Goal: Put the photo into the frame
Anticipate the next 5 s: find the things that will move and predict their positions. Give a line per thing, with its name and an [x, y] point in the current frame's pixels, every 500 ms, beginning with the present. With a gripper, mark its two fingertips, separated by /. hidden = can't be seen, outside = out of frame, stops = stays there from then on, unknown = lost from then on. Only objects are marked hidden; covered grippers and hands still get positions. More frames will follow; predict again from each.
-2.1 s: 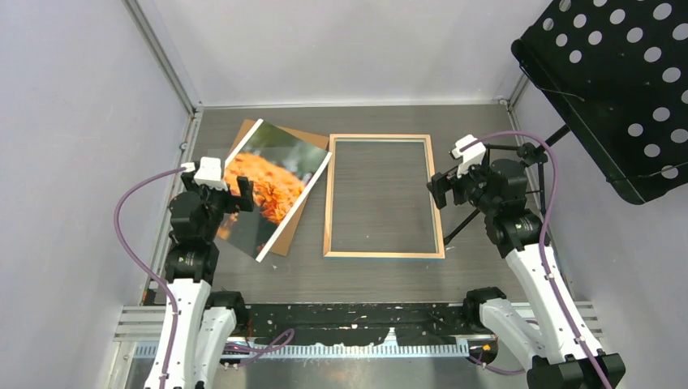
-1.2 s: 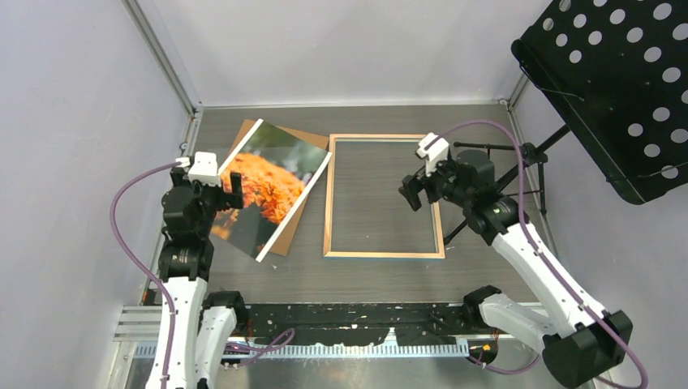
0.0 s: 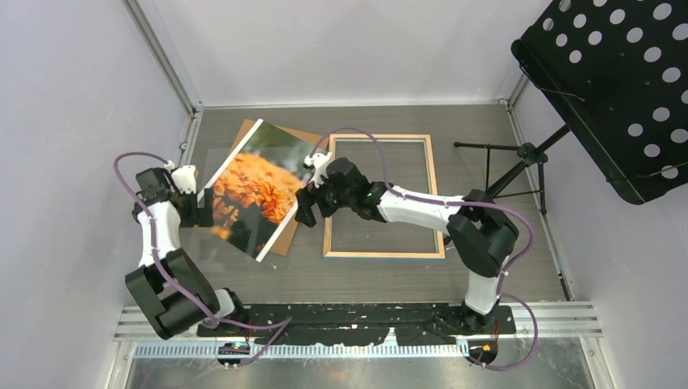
robot's left gripper: [181, 222]/[212, 222] [189, 235]/[215, 234] [191, 231]/[216, 232] [193, 231]/[217, 232] [198, 235]/[220, 237] [203, 239]/[224, 242] stops
robot's right gripper: [296, 219]/[315, 202] [285, 239]/[303, 223] [281, 250]/[298, 235] [278, 258]/[294, 244] [281, 261]/[297, 247] [287, 257]/[303, 245] [290, 246]/[309, 234] [291, 238]/[312, 227] [285, 237]/[302, 229] [289, 238]/[303, 232] [291, 239]/[303, 234]

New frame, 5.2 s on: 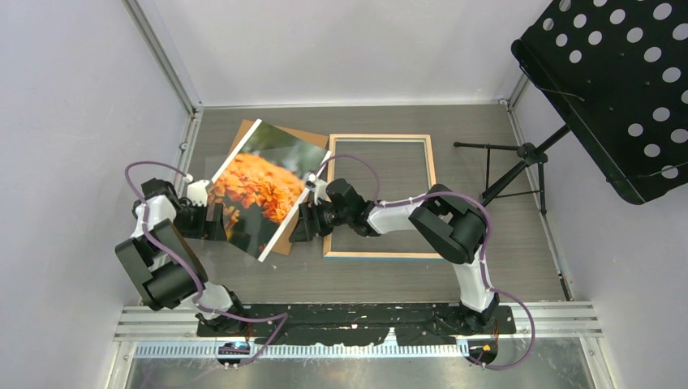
clear plastic sheet: [247, 206] [247, 206] [247, 206] [247, 206] [247, 207] [247, 208] [247, 209] [247, 210] [248, 210] [257, 198] [283, 182]
robot's left gripper: [203, 235]/[227, 238] [200, 238]/[227, 239] [200, 239]/[226, 239] [201, 238]/[227, 240] [202, 237]/[227, 240] [203, 237]/[228, 241] [205, 238]/[230, 243] [208, 239]/[233, 245] [209, 240]/[234, 247] [206, 231]/[231, 236] [212, 209]/[237, 209]
robot's right gripper: [291, 239]/[304, 234] [291, 239]/[304, 233] [290, 239]/[303, 233] [287, 238]/[300, 233] [289, 241]/[299, 236] [289, 243]/[298, 239] [285, 238]/[292, 235] [284, 235]/[292, 233] [286, 232]/[286, 232] [300, 224]/[300, 224] [326, 195]/[326, 195]

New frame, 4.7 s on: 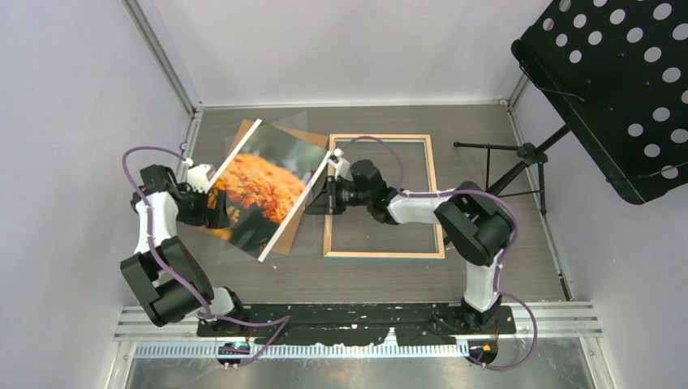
clear plastic sheet: [263, 189] [297, 177] [323, 182] [346, 191] [365, 196] [371, 197] [372, 197] [371, 195] [370, 191] [365, 186] [366, 183]
robot's left gripper: [204, 219]/[230, 223] [224, 204]/[247, 204] [258, 200]/[277, 196] [287, 206]/[307, 202] [302, 212]/[322, 207] [312, 215]/[332, 211] [323, 213]/[340, 208] [325, 209]/[340, 206] [328, 202]/[339, 200] [333, 197]/[339, 196] [329, 193]/[334, 192]
robot's right gripper: [307, 211]/[307, 211] [337, 191]/[337, 191] [362, 198]/[362, 198] [391, 212]/[391, 212] [409, 216]/[409, 216] [415, 216]/[415, 216] [415, 215]/[415, 215] [415, 215]/[415, 215] [416, 213]/[416, 213] stops

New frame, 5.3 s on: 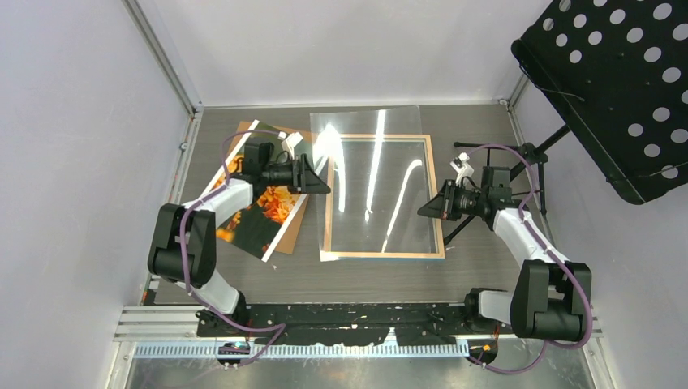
clear plastic sheet: [370, 183] [368, 187] [371, 186] [374, 184] [376, 183] [380, 187] [382, 187] [384, 182] [386, 181] [386, 185] [385, 188]
robot's left gripper: [326, 191]/[331, 190] [338, 198]/[342, 196] [331, 195]/[335, 193] [340, 191]/[341, 190] [342, 183]/[342, 183] [352, 190]/[353, 190] [355, 183]/[355, 183] [359, 169]/[359, 169] [364, 167]/[364, 167] [364, 180]/[364, 180] [362, 187]/[362, 187]
robot's right gripper: [419, 211]/[419, 211] [420, 208]/[420, 208] [424, 208]/[424, 208] [424, 207]/[424, 207] [422, 206]/[431, 208] [426, 208]/[435, 210] [428, 206]/[438, 207] [435, 200]/[446, 202] stops

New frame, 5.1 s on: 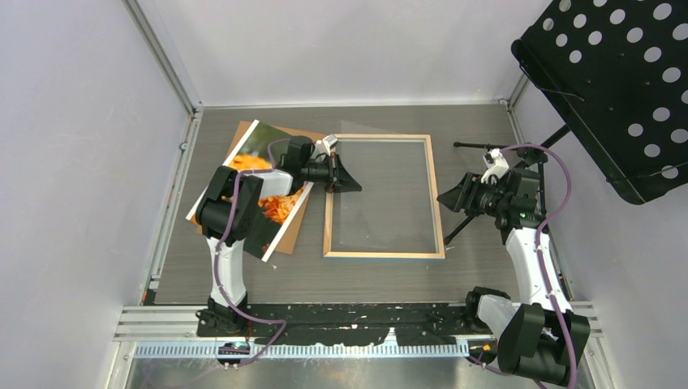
robot's right gripper: [439, 197]/[450, 199] [439, 198]/[450, 199] [439, 199]/[451, 200] [432, 203]/[448, 203] [431, 191]/[449, 191] [428, 188]/[446, 189] [421, 191]/[438, 192] stops

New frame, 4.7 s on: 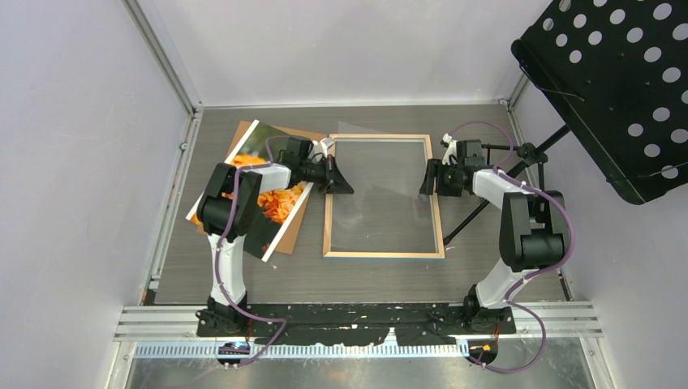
robot's right gripper: [420, 192]/[437, 193] [420, 192]/[437, 193] [420, 191]/[437, 192] [420, 189]/[437, 191] [424, 176]/[443, 178] [425, 159]/[444, 161] [425, 154]/[444, 157] [420, 155]/[439, 156] [405, 162]/[424, 160] stops

